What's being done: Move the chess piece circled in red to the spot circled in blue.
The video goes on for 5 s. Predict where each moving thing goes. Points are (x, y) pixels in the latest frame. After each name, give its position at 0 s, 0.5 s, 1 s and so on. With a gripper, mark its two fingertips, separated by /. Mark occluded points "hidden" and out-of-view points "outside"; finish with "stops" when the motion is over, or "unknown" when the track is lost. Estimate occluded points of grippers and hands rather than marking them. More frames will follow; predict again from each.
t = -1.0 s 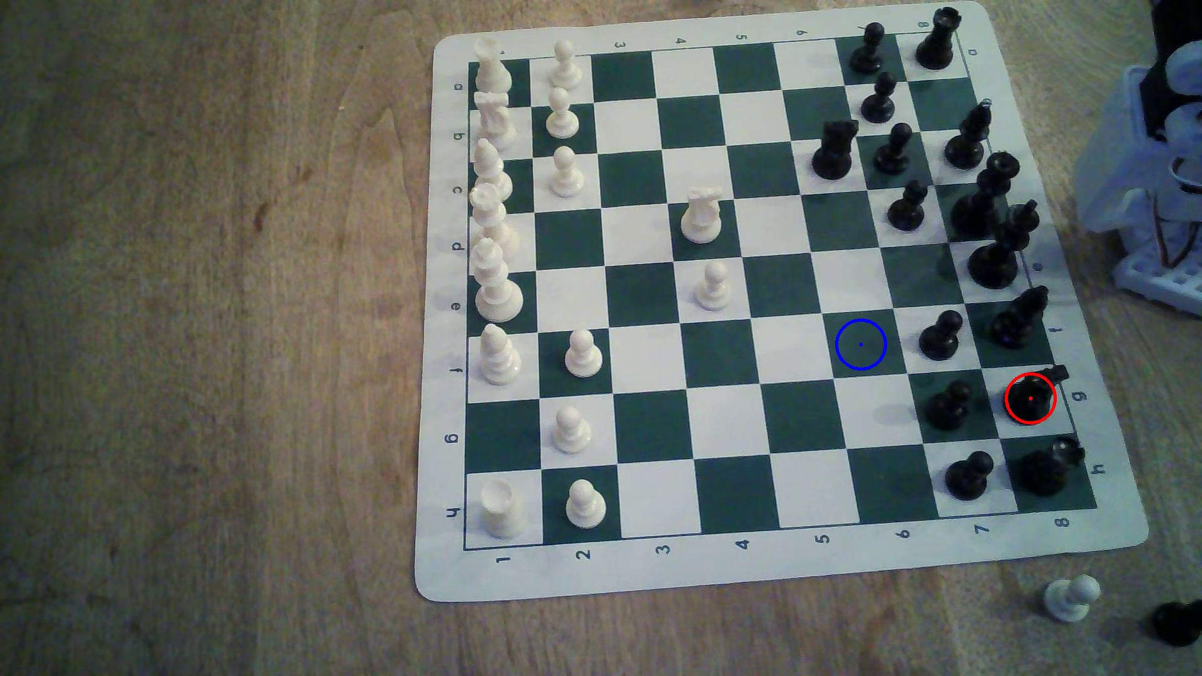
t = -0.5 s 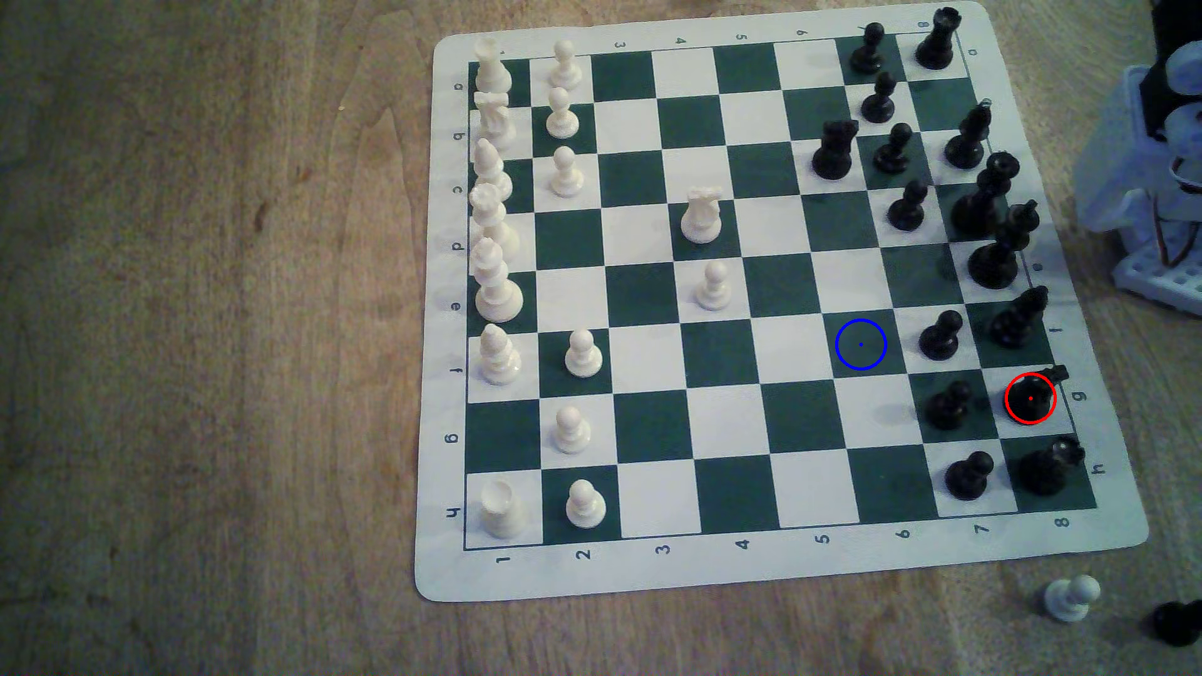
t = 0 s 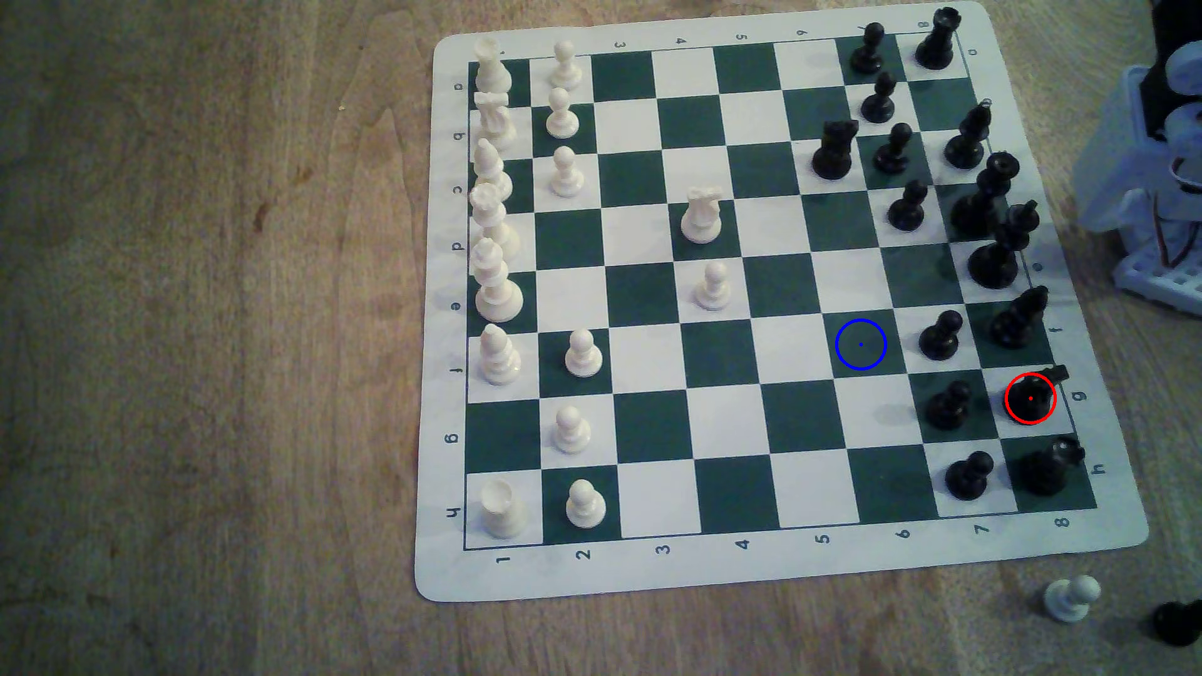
black knight: (1035, 392) (1035, 392) (1035, 392) (1035, 392) (1035, 392) (1035, 392) (1035, 392) (1035, 392) (1035, 392) (1029, 384) (1025, 354)
gripper: outside outside outside (997, 132)/(1009, 149) (1100, 242)/(1115, 256) (1096, 312)/(1129, 337) (1031, 332)/(1058, 356) (1031, 370)/(1060, 395) (1021, 384)/(1048, 408) (1019, 387)/(1032, 399) (1021, 380)/(1027, 385)

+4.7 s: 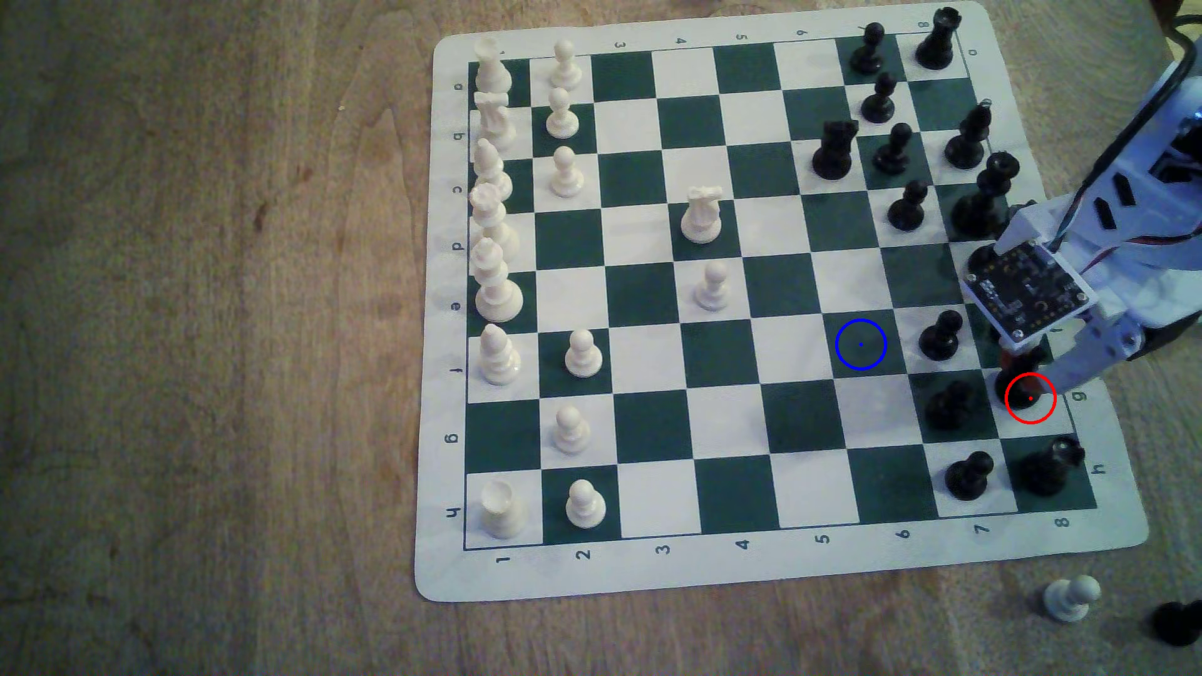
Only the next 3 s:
black knight: (1025, 379) (1025, 337) (962, 308) (885, 298) (871, 322) (867, 335) (866, 336)
gripper: (1017, 388)/(1022, 392) (1027, 353)/(1032, 358) (969, 300)/(974, 305) (871, 297)/(874, 303) (872, 318)/(876, 324) (868, 335)/(871, 341) (861, 339)/(869, 353)

